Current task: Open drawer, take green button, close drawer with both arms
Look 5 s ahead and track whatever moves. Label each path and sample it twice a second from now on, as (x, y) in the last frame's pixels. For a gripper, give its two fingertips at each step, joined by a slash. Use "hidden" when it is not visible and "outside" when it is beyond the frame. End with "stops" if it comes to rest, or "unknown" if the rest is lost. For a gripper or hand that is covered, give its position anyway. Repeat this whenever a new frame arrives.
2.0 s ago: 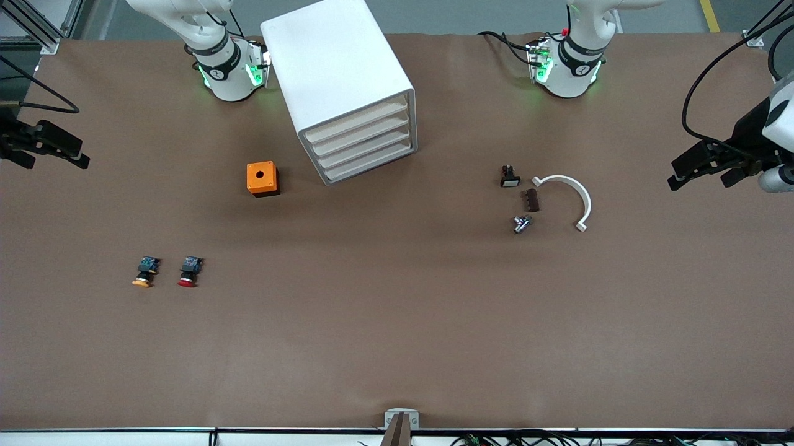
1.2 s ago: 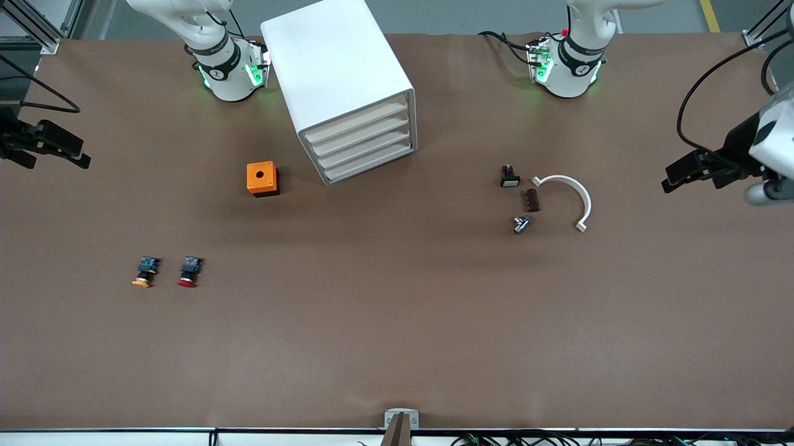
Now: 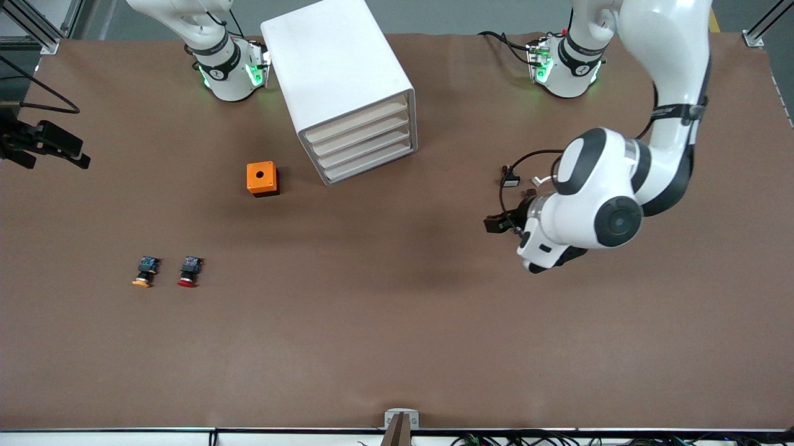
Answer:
white drawer: (350, 109) (350, 109) (350, 109) (350, 109) (350, 109) (350, 109) (350, 109) (350, 110) (352, 115) (354, 120) (357, 128)
robot's left gripper: (489, 220)/(523, 206) (431, 223)/(453, 194) (414, 218)/(420, 185) (405, 197)/(404, 171) (395, 164)/(395, 149) (398, 145)/(397, 135) (395, 138)/(394, 127) (391, 130)/(391, 123) (391, 127)/(390, 124) (396, 135)/(395, 134) (402, 150)/(401, 149)

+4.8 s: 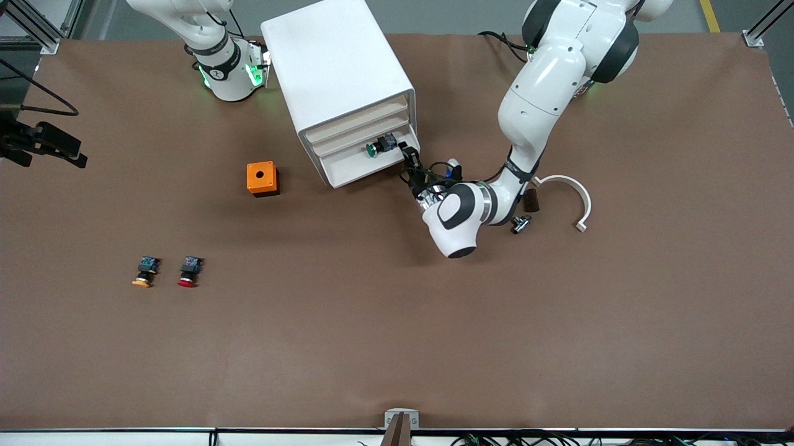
white drawer: (355, 123) (359, 136) (365, 151) (368, 158) stops
green push button: (381, 145) (385, 160) (390, 174) (393, 182) (393, 182) (393, 182) (393, 182) (393, 182) (393, 182) (389, 184) (340, 222)
robot's left gripper: (400, 144)/(400, 142) (402, 163)/(402, 161) (404, 180)/(403, 178) (407, 188)/(407, 185) (407, 200)/(409, 182) (409, 205)/(421, 177) (413, 226)/(431, 197) (414, 248)/(435, 222) (415, 267)/(439, 243) (411, 271)/(438, 250) (414, 272)/(442, 252)
robot's right gripper: (31, 162)/(83, 163) (50, 187)/(99, 188) (86, 193)/(131, 200) (208, 172)/(244, 192) (293, 179)/(322, 201) (342, 171)/(366, 195) (371, 168)/(391, 192) (381, 173)/(400, 197) (388, 172)/(403, 191) (394, 174)/(403, 185) (345, 211)/(358, 218)

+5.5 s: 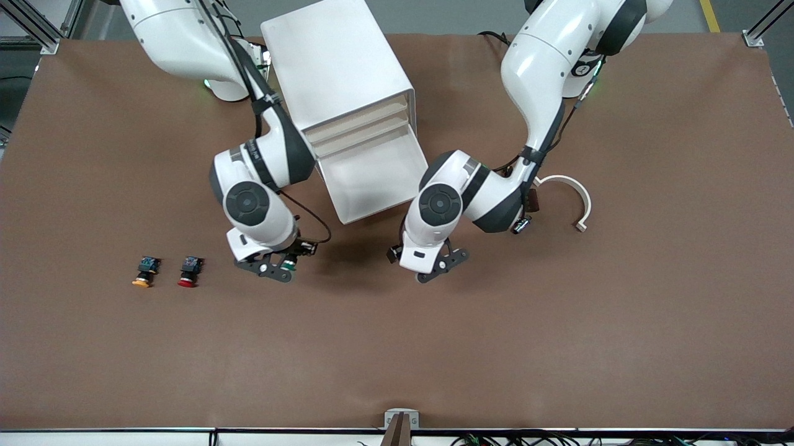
white drawer: (368, 159) (368, 159) (368, 159) (361, 139) (356, 124) (350, 109) stops
green push button: (289, 261) (250, 275) (232, 280) (226, 279) stops
robot's left gripper: (398, 256)/(427, 239) (381, 240)/(411, 226) (372, 224)/(402, 211) (358, 203)/(387, 189) (350, 183)/(377, 169) (347, 172)/(372, 156) (346, 172)/(371, 155) (355, 197)/(380, 178) (406, 234)/(437, 213) (499, 224)/(540, 210) (575, 221)/(618, 214)
robot's right gripper: (287, 247)/(301, 252) (243, 268)/(257, 271) (227, 272)/(241, 275) (216, 273)/(233, 276) (192, 261)/(226, 267) (129, 243)/(170, 244) (72, 223)/(116, 224) (40, 199)/(88, 201) (41, 200)/(89, 201) (22, 200)/(72, 201) (14, 176)/(67, 177)

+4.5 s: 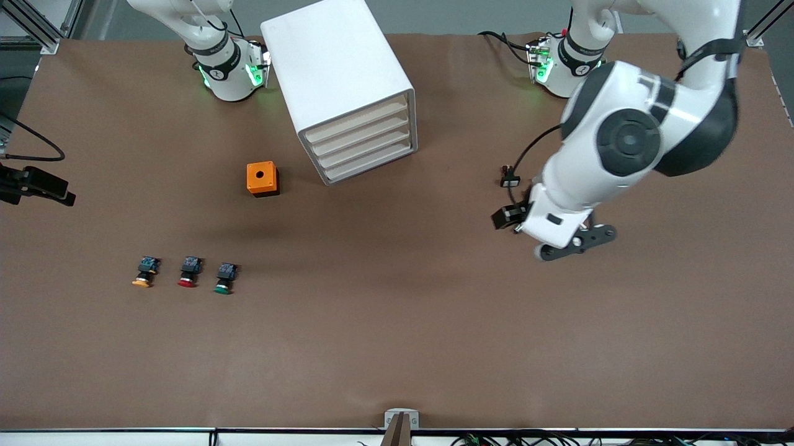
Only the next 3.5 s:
robot's left gripper: (502, 224)/(543, 210) (577, 221)/(620, 214) (640, 210)/(686, 205) (655, 181)/(702, 178) (660, 157)/(707, 154) (673, 169)/(723, 166) (672, 177)/(722, 174) (679, 179)/(730, 175)
robot's right gripper: (21, 199)/(72, 201) (14, 175)/(67, 176) (16, 158)/(68, 160) (13, 145)/(65, 146) stops

